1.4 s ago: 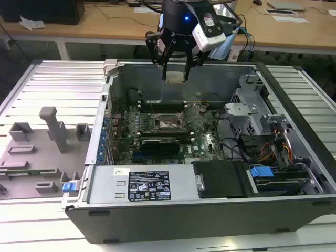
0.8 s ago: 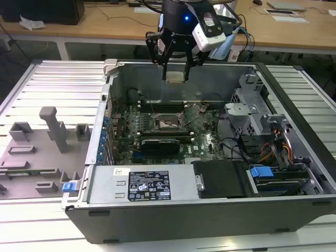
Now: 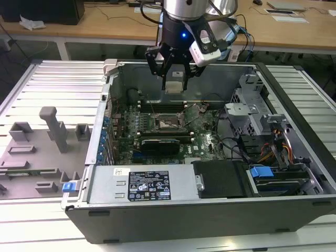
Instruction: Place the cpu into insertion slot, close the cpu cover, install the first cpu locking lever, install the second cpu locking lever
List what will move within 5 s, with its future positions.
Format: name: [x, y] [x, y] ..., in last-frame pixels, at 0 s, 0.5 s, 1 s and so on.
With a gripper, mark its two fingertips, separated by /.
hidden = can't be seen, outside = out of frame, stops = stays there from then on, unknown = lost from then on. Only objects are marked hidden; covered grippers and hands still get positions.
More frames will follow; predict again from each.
silver CPU chip: [174, 88] [174, 89] [174, 91] [174, 92] [174, 93] [175, 94] [175, 95] [175, 96] [175, 98] [175, 100] [175, 103]
gripper: [183, 87]/[165, 87] [183, 91]/[165, 90] [183, 92]/[166, 90] [184, 94]/[167, 90] [184, 96]/[168, 90] [185, 97]/[169, 91] [185, 99]/[171, 91] [184, 101]/[172, 92] [184, 102]/[173, 93] [183, 106]/[174, 95] [183, 108]/[175, 98]

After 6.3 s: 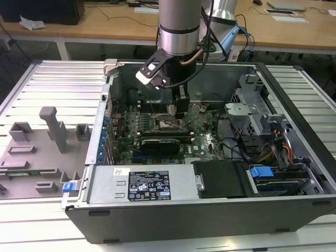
silver CPU chip: [176, 110] [175, 111] [174, 112] [173, 113] [172, 114] [171, 115] [171, 116] [170, 117] stops
gripper: [180, 117]/[177, 105] [177, 117]/[175, 105] [177, 115]/[175, 104] [175, 117]/[173, 106] [174, 119]/[172, 108] [173, 122]/[171, 111] [173, 124]/[171, 113] [172, 123]/[170, 112] [171, 123]/[170, 112] stops

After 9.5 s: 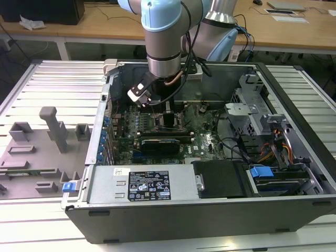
gripper: [169, 128]/[168, 117] [170, 128]/[168, 115] [170, 127]/[169, 114] [169, 124]/[169, 118] [169, 121]/[169, 121] [169, 120]/[169, 120] [170, 117]/[170, 117] [170, 115]/[170, 115] [168, 115]/[168, 115] [166, 115]/[166, 115] [169, 115]/[169, 115]

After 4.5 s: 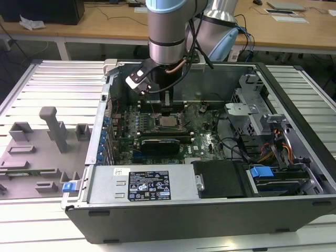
gripper: [166, 115]/[166, 115] [169, 115]/[169, 115] [170, 112]/[170, 112] [170, 110]/[170, 109] [170, 110]/[170, 109] [170, 110]/[170, 109] [170, 110]/[170, 109] [170, 107]/[170, 107] [172, 105]/[172, 104] [178, 105]/[178, 105] [186, 105]/[186, 105]

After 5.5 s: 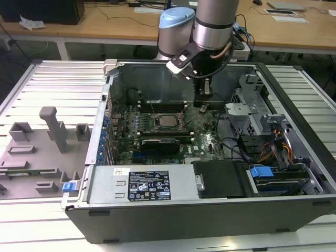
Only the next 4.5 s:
metal CPU socket cover: [191, 114] [191, 114] [191, 114] [191, 114] [190, 114] [190, 114] [189, 114] [187, 113] [183, 113] [180, 112]
gripper: [197, 106]/[197, 106] [203, 106]/[203, 106] [204, 109]/[204, 108] [203, 109]/[203, 109] [203, 110]/[203, 110] [203, 110]/[203, 110] [198, 110]/[198, 110] [198, 110]/[198, 110] [188, 108]/[188, 108] [183, 107]/[183, 107]

